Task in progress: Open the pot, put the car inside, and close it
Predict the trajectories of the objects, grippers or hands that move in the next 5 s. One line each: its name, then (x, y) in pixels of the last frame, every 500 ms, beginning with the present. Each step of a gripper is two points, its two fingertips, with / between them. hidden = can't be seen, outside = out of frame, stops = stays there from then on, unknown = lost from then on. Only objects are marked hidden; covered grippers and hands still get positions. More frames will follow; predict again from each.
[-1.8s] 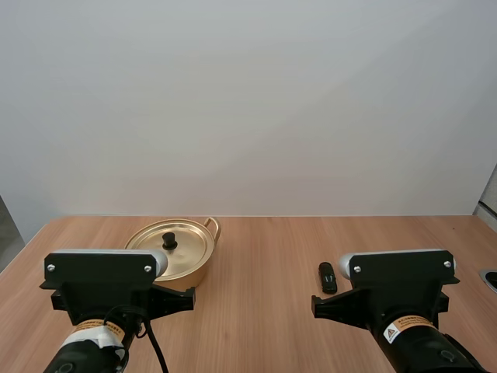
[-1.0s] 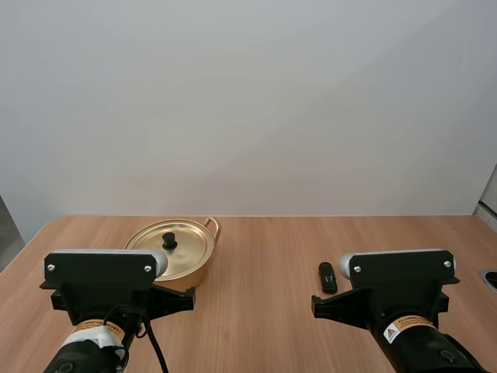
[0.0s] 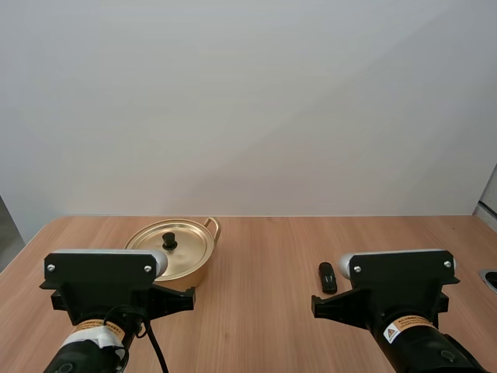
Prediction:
robot's left gripper: (146, 263)/(146, 263) (146, 262)/(146, 262) (137, 212)/(137, 212) (93, 141)/(93, 141) (78, 84)/(78, 84) (128, 165)/(128, 165) (149, 197)/(149, 197) (140, 178)/(143, 179) (141, 203)/(170, 214) (151, 213)/(176, 222) (155, 230)/(179, 239)
robot's right gripper: (357, 276)/(357, 276) (357, 276)/(357, 276) (366, 232)/(366, 232) (388, 182)/(388, 182) (383, 181)/(383, 181) (376, 202)/(376, 202) (368, 256)/(368, 256) stops

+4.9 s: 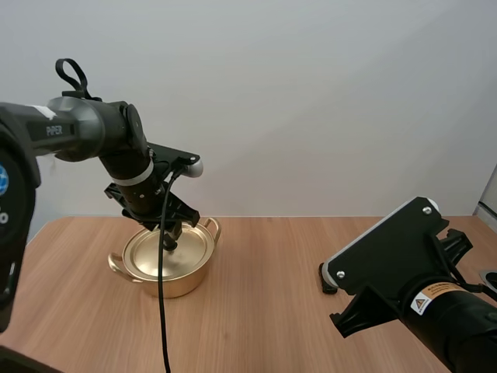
gold pot lid with black knob: (170, 249) (170, 249) (170, 249) (170, 249) (170, 239) (173, 184) (160, 101) (126, 33) (106, 1) stops
robot's left gripper: (154, 226)/(179, 235) (157, 234)/(180, 242) (158, 228)/(181, 237) (159, 235)/(181, 244) (165, 239)/(176, 244) (170, 169)/(184, 173) (148, 96)/(167, 102) outside outside stops
robot's right gripper: (369, 259)/(369, 259) (369, 260)/(369, 260) (369, 260)/(369, 260) (369, 260)/(369, 260) (369, 260)/(369, 260) (367, 261)/(367, 261) (361, 236)/(361, 236) (349, 238)/(349, 238) (327, 260)/(342, 254) (317, 269)/(346, 260) (316, 277)/(343, 269)

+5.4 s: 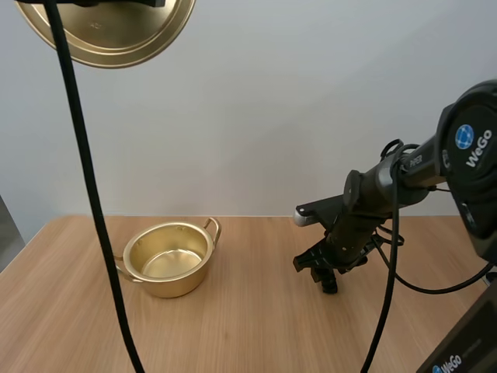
small black toy car: (328, 277) (328, 278) (328, 278) (328, 278) (325, 267) (301, 223) (228, 166) (183, 217) (176, 249) (170, 258) (163, 261)
robot's right gripper: (315, 278)/(340, 271) (316, 280)/(336, 274) (319, 279)/(333, 273) (319, 278)/(333, 273) (318, 269)/(332, 263) (300, 225)/(314, 219) (207, 160)/(221, 150) (163, 218)/(174, 206) (171, 255)/(181, 243) (159, 269)/(167, 256) (161, 270)/(168, 256)

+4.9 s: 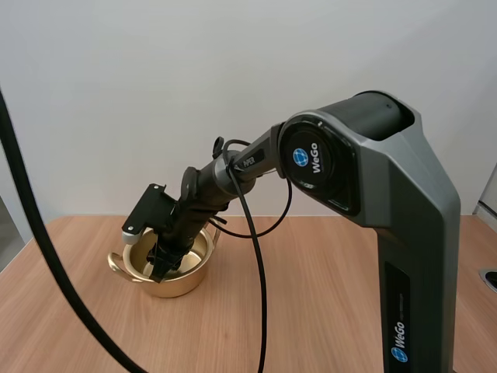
gold pot lid with black knob: hidden hidden hidden hidden hidden hidden hidden hidden (88, 62) (142, 170) (156, 206)
robot's left gripper: outside outside outside outside outside outside outside outside (69, 15)/(101, 27) (135, 162)/(153, 169) (152, 200)/(165, 206)
robot's right gripper: (159, 267)/(167, 253) (164, 272)/(170, 258) (161, 272)/(172, 249) (154, 218)/(170, 195) (224, 124)/(251, 102) (308, 44)/(349, 32) (354, 33)/(354, 33) (376, 72)/(376, 72) (376, 129)/(376, 129) (360, 163)/(360, 163) (362, 165)/(362, 165)

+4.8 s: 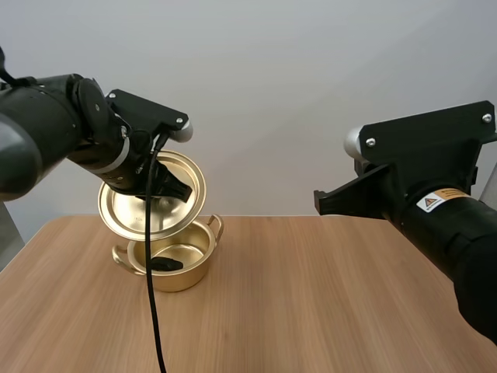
gold pot lid with black knob: (152, 195) (161, 221) (164, 228) (167, 235) (170, 242) stops
robot's left gripper: (146, 185)/(161, 191) (157, 212)/(170, 217) (160, 219)/(172, 224) (163, 226)/(175, 232) (164, 233)/(175, 238) (162, 230)/(180, 239) (155, 207)/(185, 221) (141, 140)/(164, 149) (141, 86)/(141, 86) (128, 153)/(129, 153) (119, 186)/(119, 186)
robot's right gripper: (360, 165)/(360, 165) (363, 165)/(363, 165) (362, 177)/(362, 177) stops

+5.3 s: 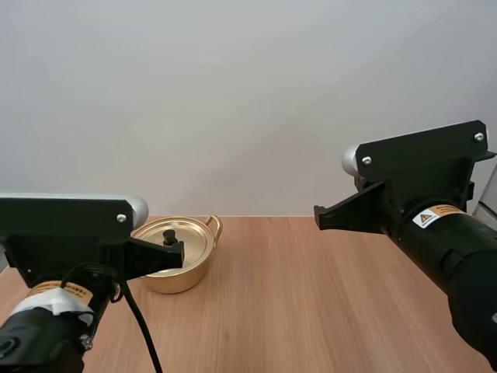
robot's left gripper: (124, 212)/(124, 212) (133, 231)/(133, 231) (138, 248)/(138, 248) (144, 267)/(144, 267) (148, 265)/(148, 265) stops
robot's right gripper: (361, 179)/(361, 179) (361, 179)/(361, 179) (361, 179)/(361, 179) (361, 179)/(361, 179) (361, 179)/(361, 179) (361, 179)/(361, 179) (361, 179)/(361, 179) (358, 228)/(358, 228) (349, 276)/(349, 276) (364, 275)/(364, 275) (365, 276)/(365, 276)

